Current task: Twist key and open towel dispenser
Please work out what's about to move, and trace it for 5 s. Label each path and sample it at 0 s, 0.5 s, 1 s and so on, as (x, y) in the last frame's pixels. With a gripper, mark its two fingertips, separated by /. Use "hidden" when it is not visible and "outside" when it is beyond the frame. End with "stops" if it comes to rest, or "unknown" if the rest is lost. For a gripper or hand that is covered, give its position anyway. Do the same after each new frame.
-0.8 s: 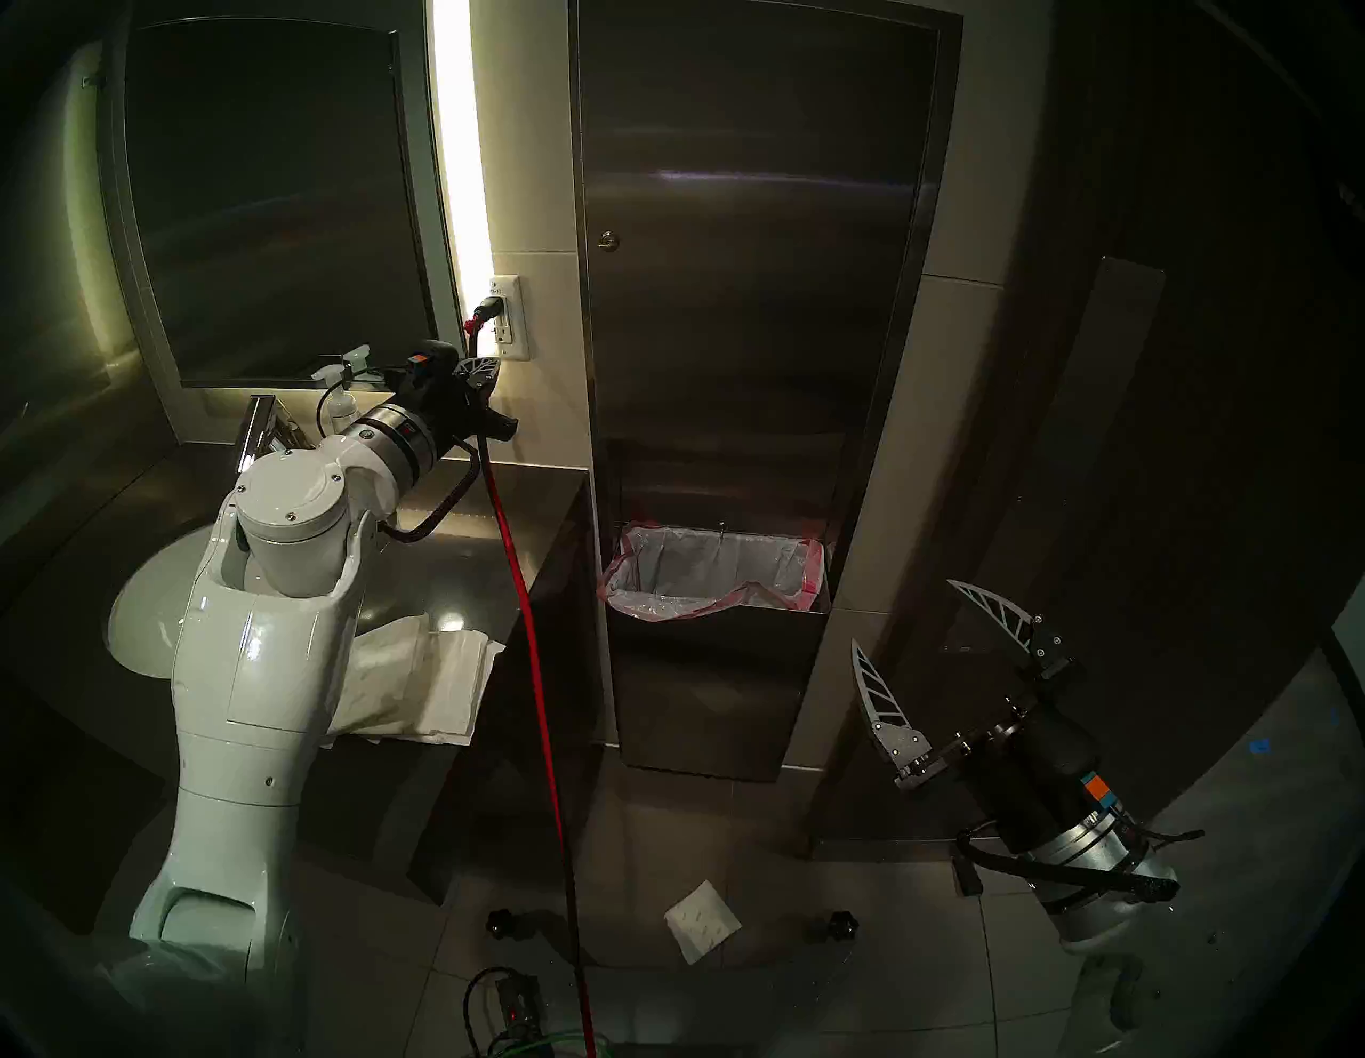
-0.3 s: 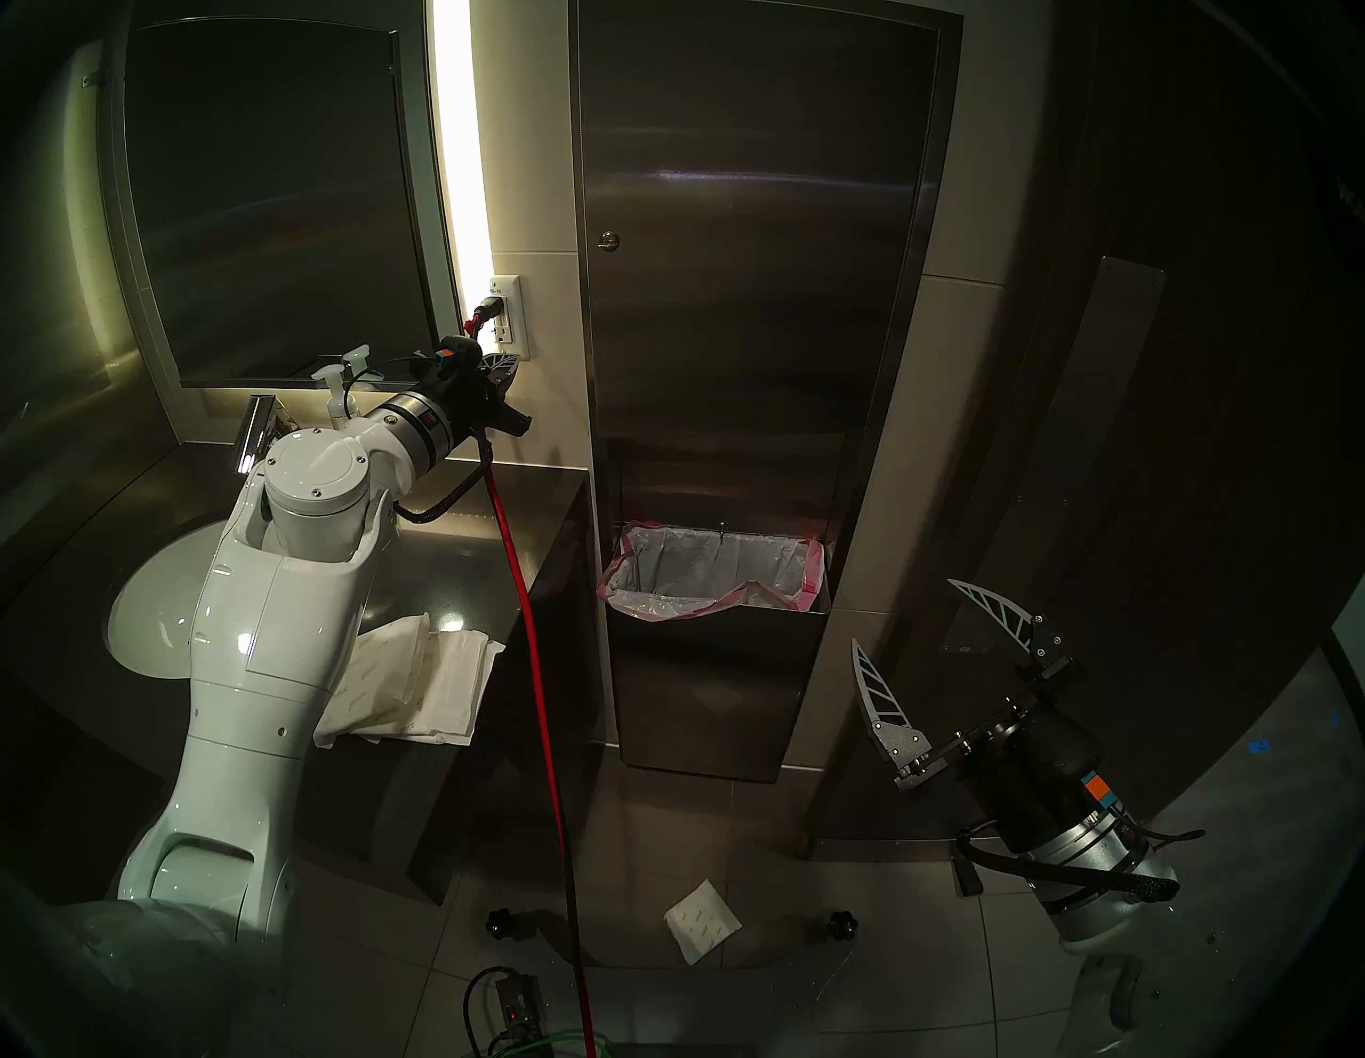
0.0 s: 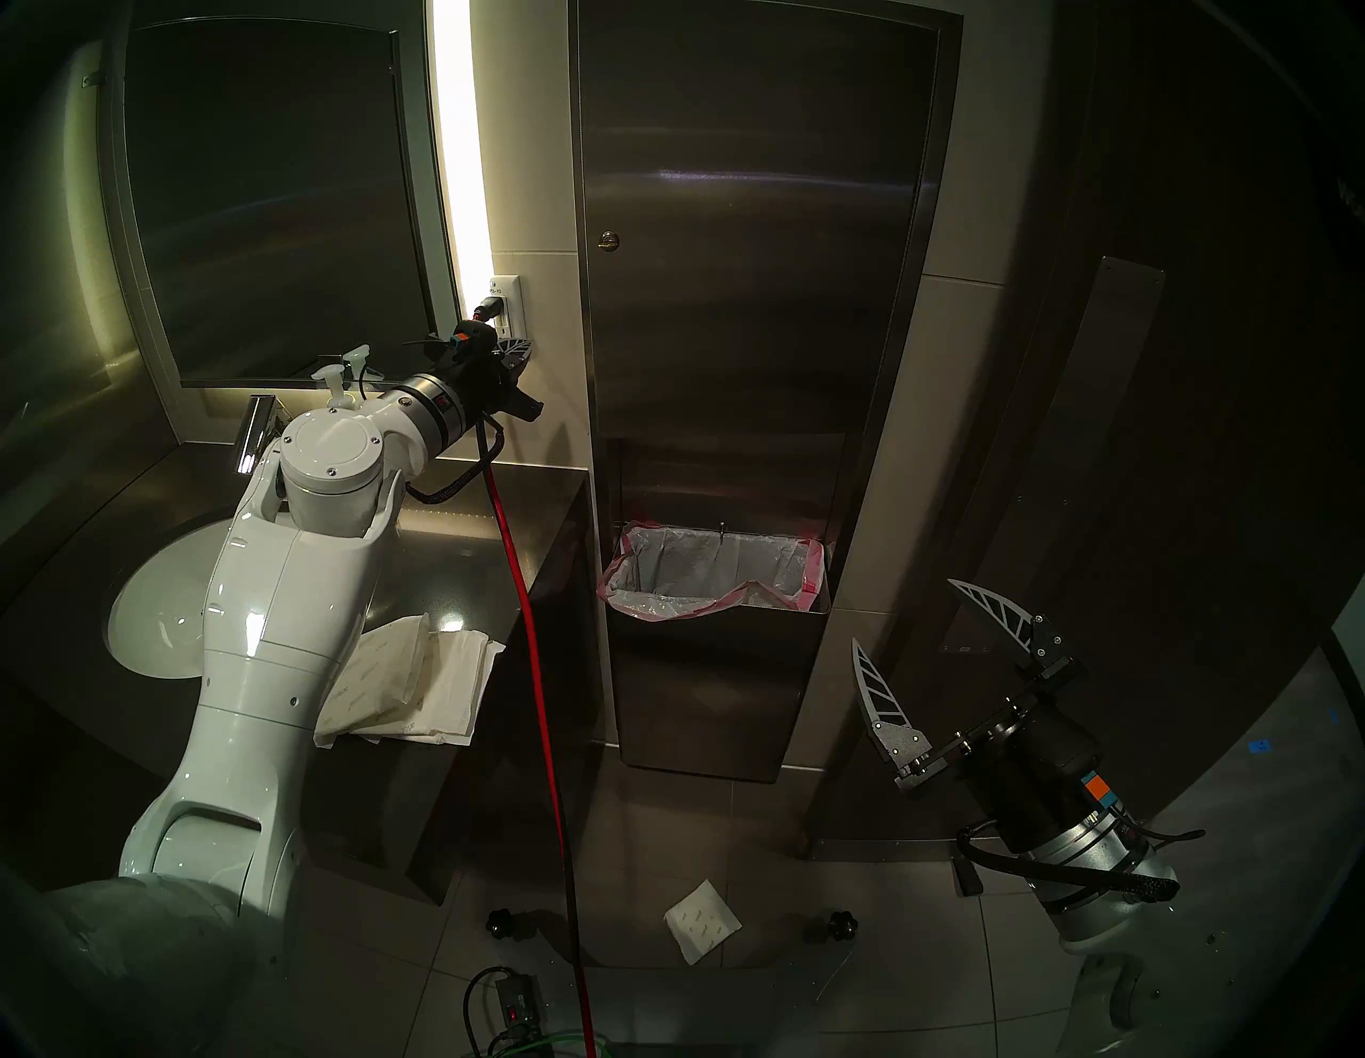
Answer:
stainless steel towel dispenser door: (749, 254) (749, 254) (749, 254) (749, 254) (757, 256) (790, 262) (832, 272) (855, 279) (845, 277) stops
robot's left gripper: (513, 350)/(516, 351) (543, 329)/(545, 330) (571, 321)/(573, 322) (573, 317)/(575, 319) (599, 297)/(600, 299) (661, 348)/(662, 350) (651, 396)/(651, 398) (609, 367)/(610, 369) (526, 354)/(527, 355) (528, 343)/(530, 343) (501, 368)/(503, 368)

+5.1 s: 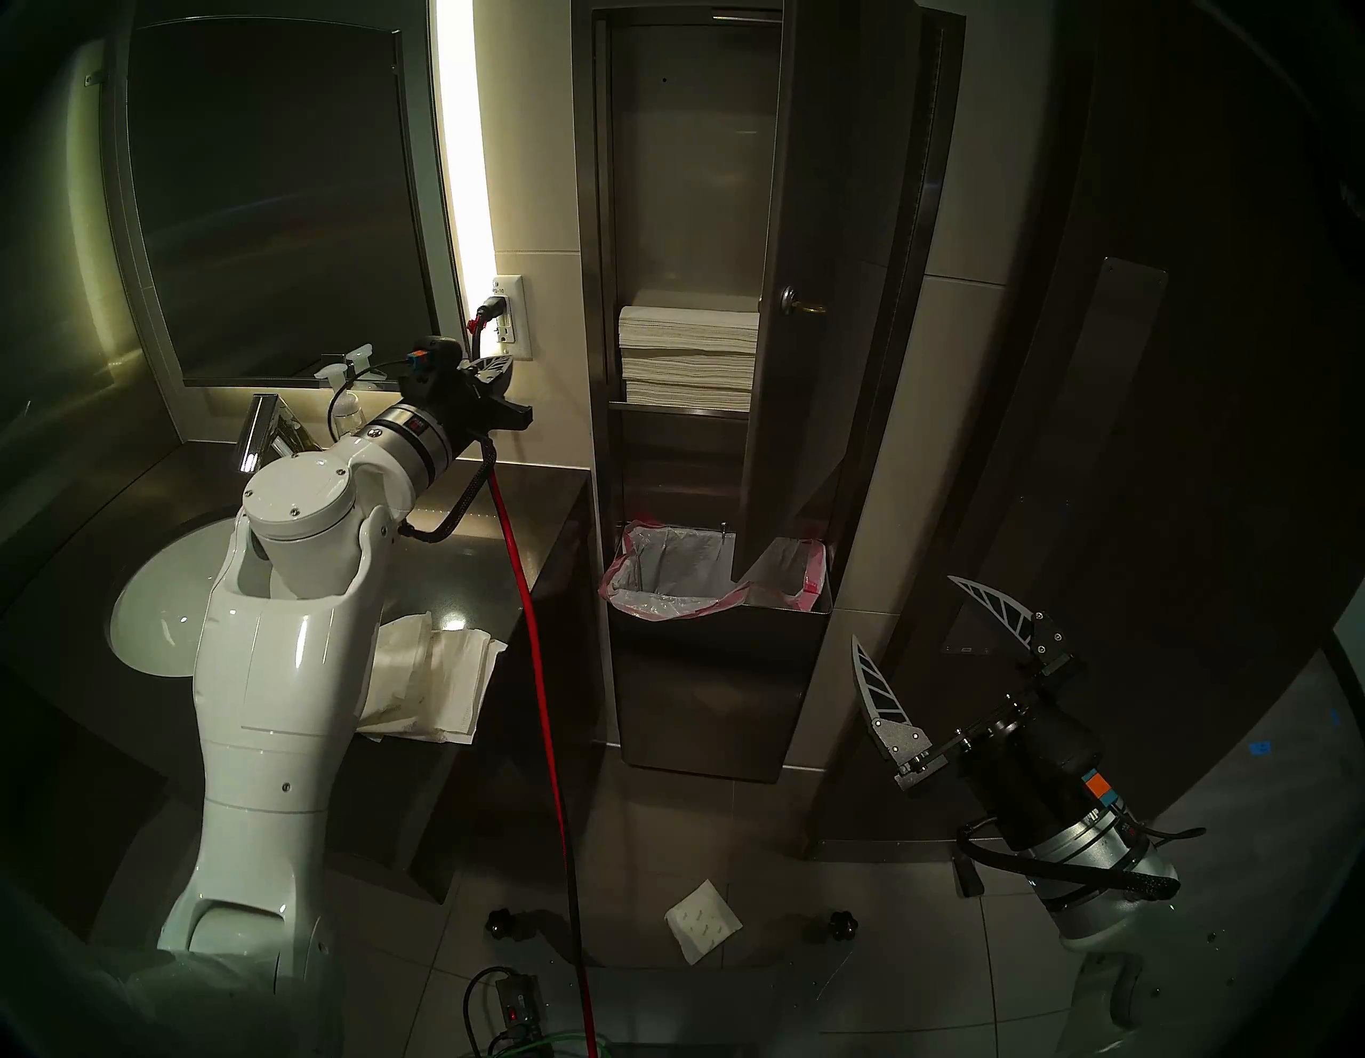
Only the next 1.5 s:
robot's left gripper: (489, 372)/(491, 372) (465, 400)/(468, 400) (462, 419)/(464, 419) (456, 417)/(459, 418)

